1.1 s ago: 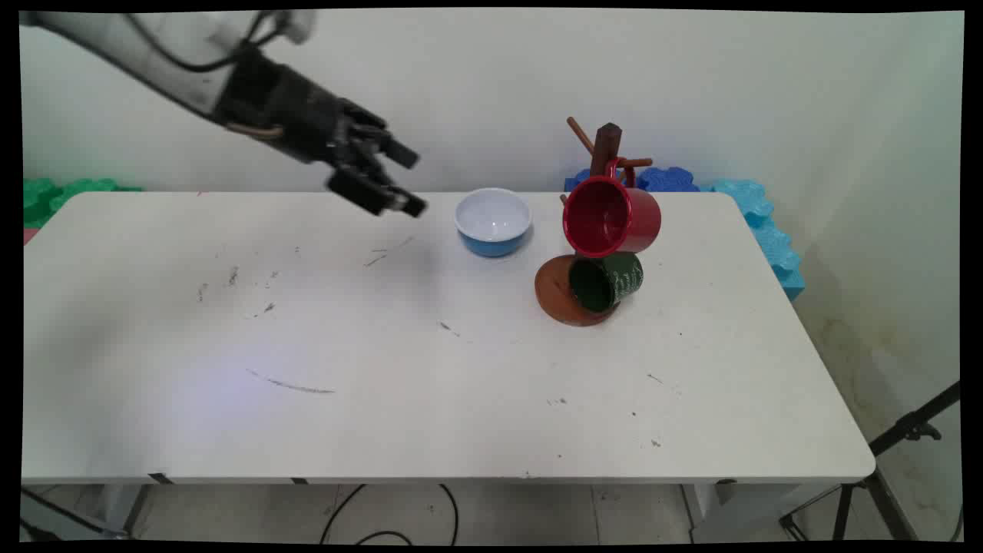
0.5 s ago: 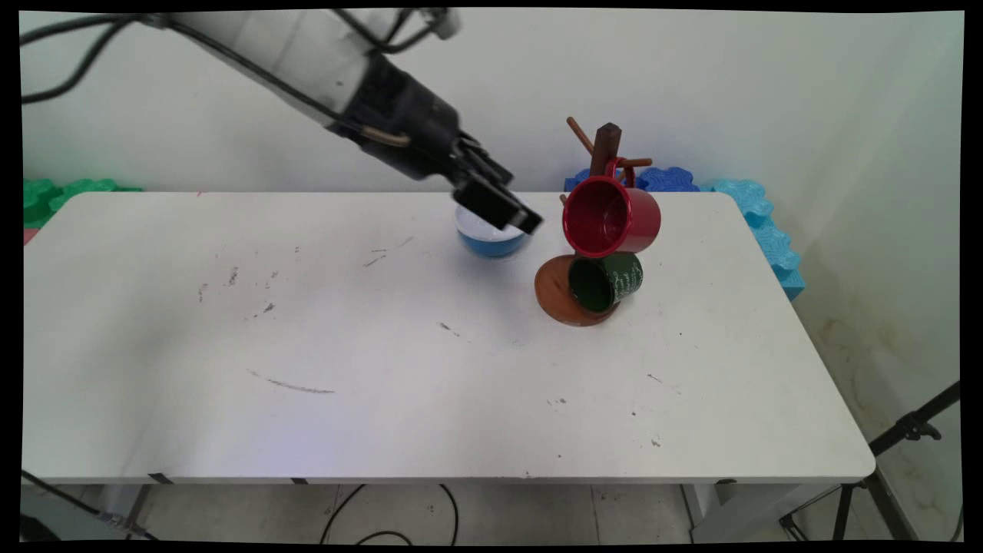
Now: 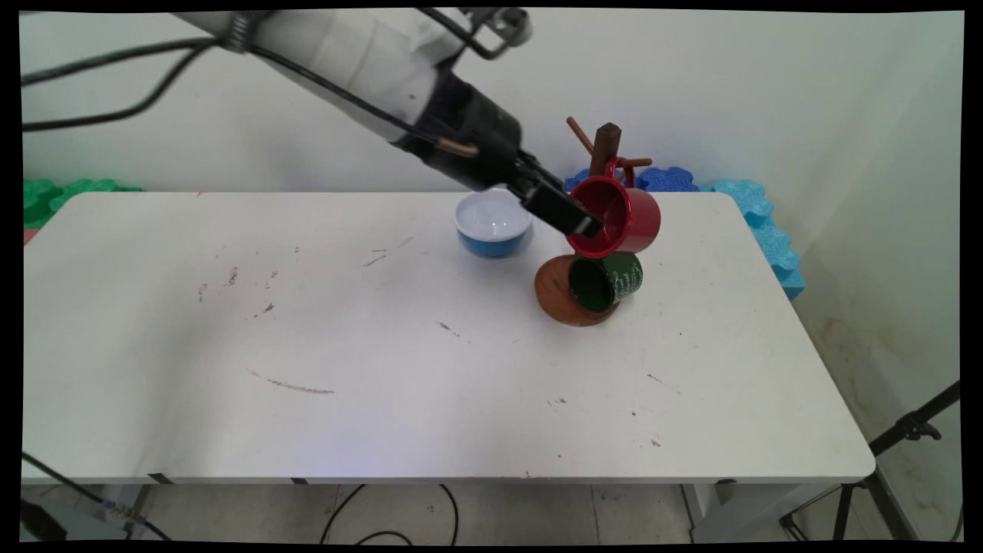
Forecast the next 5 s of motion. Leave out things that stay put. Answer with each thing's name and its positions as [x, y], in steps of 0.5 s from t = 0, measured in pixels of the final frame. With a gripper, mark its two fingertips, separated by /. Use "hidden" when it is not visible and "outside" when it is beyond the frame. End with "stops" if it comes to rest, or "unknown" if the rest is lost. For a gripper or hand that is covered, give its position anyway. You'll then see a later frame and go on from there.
red mug: [611, 215] [611, 215] [611, 215] [611, 215] [611, 215] [612, 215] [613, 216] [613, 218] [615, 211] [618, 200] [625, 192]
robot gripper: [596, 230]/[571, 198] [626, 240]/[597, 210] [644, 249]/[613, 217] [654, 256]/[620, 221] [653, 255]/[624, 225] [645, 249]/[630, 232] [641, 248]/[632, 237] [638, 251]/[630, 240] [637, 243]/[630, 233] [637, 230]/[630, 221] [644, 221]/[636, 212]

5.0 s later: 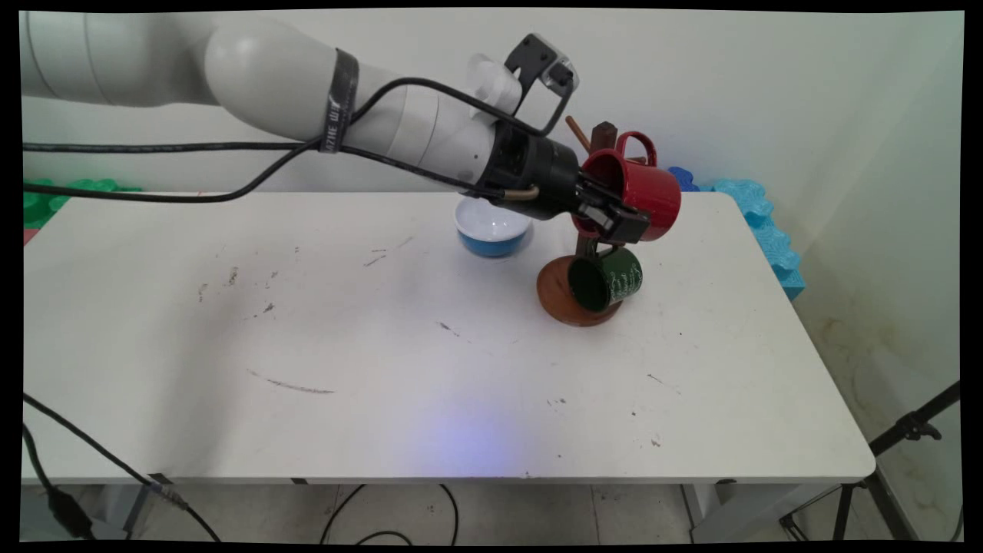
red mug: [625, 192] [631, 187] [604, 183] [524, 184] [432, 210] [409, 229] [398, 247] [407, 257] [425, 265] [441, 272] [447, 274]
robot gripper: [644, 221]/[636, 212] [648, 219]/[640, 210] [619, 215]/[611, 206] [530, 219]/[525, 210] [426, 247]/[425, 237] [398, 264]/[398, 255] [382, 279]/[382, 271] [390, 286]/[390, 279] [407, 292]/[406, 285] [423, 297]/[421, 290] [427, 298]/[429, 289]

